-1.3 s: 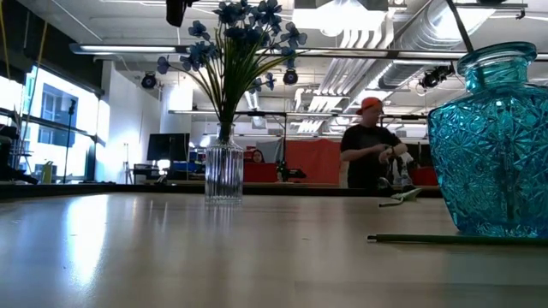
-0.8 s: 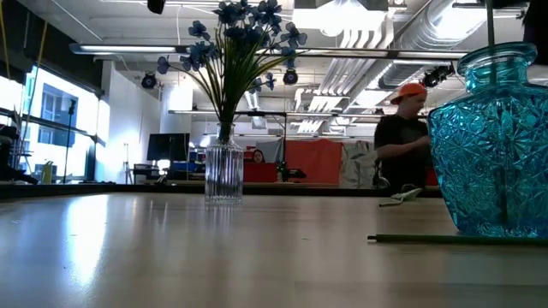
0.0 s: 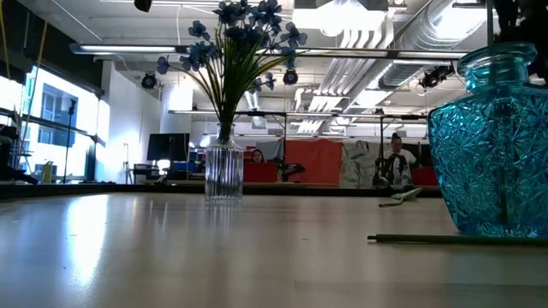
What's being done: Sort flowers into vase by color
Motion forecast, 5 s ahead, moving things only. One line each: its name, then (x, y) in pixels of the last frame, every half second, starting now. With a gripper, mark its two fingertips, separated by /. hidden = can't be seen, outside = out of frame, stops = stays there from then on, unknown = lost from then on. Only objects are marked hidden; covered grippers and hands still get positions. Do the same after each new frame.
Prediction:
flower with leafy green stem: (404, 197) (404, 197) (404, 197) (404, 197) (404, 197) (400, 189) (394, 177) hidden hidden (447, 3) hidden
robot's left gripper: outside outside outside outside (195, 6)/outside (193, 13)/outside outside outside outside outside outside
robot's right gripper: (494, 93)/(510, 122) (460, 105)/(479, 126) (417, 122)/(433, 138) (401, 168)/(416, 177) (390, 188)/(407, 193) (398, 201)/(410, 203) (360, 130)/(361, 130) outside outside outside outside

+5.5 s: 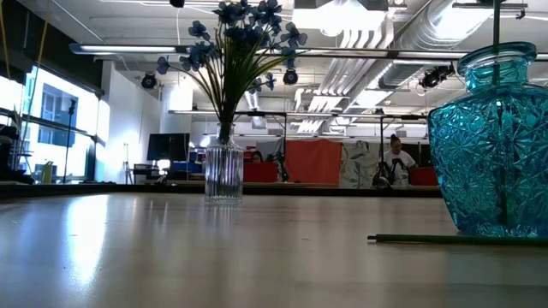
flower with thin green stem: (497, 68) (497, 68) (492, 68) (490, 68) (489, 68) (488, 68) (489, 68) (489, 68) (486, 68) stops
flower with leafy green stem: hidden hidden (492, 4) (472, 10) (472, 15) (434, 25) (434, 25) (434, 25) (431, 25) (426, 26) (424, 26)

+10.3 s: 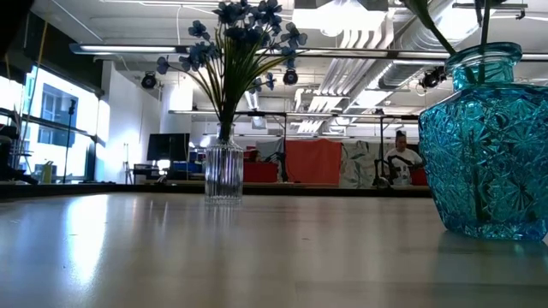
flower with leafy green stem: (431, 26) (432, 26) (443, 25) (446, 24) (422, 27) (424, 27) stops
flower with long dark green stem: (478, 5) (472, 17) (491, 28) (499, 41) (462, 68) stops
robot's left gripper: outside outside outside outside outside outside outside (157, 23)/(157, 23) (158, 28)/(158, 28) stops
robot's right gripper: outside outside outside outside outside outside outside outside outside outside (423, 10)/(423, 10)

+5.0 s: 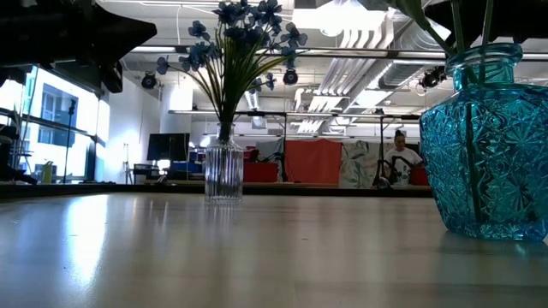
robot's left gripper: (158, 29)/(158, 29) (158, 29)/(158, 29) (159, 35)/(159, 35) (148, 31)/(148, 31) (133, 33)/(133, 33) (133, 41)/(133, 41) (147, 64)/(147, 64) (144, 75)/(144, 75) stops
robot's right gripper: (423, 10)/(423, 10) (431, 35)/(431, 35) (429, 78)/(429, 78) stops

